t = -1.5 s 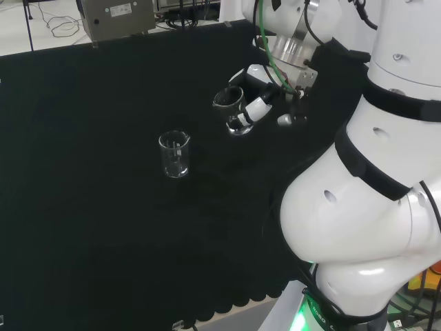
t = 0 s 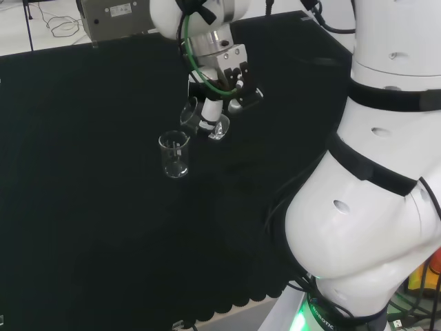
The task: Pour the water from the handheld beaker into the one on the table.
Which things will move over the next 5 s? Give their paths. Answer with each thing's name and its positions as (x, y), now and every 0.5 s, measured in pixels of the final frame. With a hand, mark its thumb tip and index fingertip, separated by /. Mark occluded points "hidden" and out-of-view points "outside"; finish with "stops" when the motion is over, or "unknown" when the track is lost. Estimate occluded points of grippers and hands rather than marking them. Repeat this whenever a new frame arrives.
clear glass beaker: (205, 120) (202, 123) (201, 122) (200, 122) (199, 122) (198, 122) stops
five-fingered robot hand: (202, 135)/(193, 106) (200, 138)/(191, 108) (201, 137)/(191, 108) (199, 137)/(190, 109) (198, 138)/(190, 109) (197, 138)/(190, 109) (197, 138)/(190, 109) (196, 138)/(190, 109) stops

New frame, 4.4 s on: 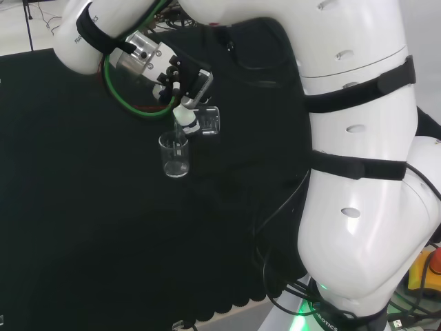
clear glass beaker: (197, 121) (195, 121) (194, 121) (196, 122) (199, 122) (201, 122) (192, 121) (189, 121) (189, 122) (188, 117) (187, 114)
five-fingered robot hand: (195, 137)/(190, 109) (193, 137)/(189, 109) (192, 137)/(187, 109) (194, 137)/(190, 109) (197, 138)/(192, 109) (200, 138)/(195, 110) (190, 137)/(186, 110) (187, 137)/(183, 110) (187, 138)/(183, 110) (186, 134)/(181, 105) (185, 130)/(178, 101)

